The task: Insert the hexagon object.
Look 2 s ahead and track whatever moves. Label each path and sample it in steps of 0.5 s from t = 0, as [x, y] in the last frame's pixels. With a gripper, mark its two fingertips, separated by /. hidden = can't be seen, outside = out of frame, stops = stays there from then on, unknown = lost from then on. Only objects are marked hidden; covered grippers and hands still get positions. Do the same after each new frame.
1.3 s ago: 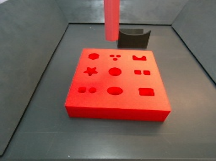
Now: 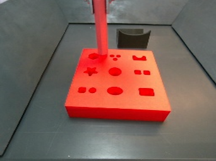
red hexagonal peg: [101, 24] [94, 28] [92, 30] [90, 31] [87, 32]
robot gripper: [93, 14]/[108, 14] [85, 17]/[100, 17] [82, 18]/[97, 18] [80, 20]/[95, 20] [77, 22]/[92, 22]

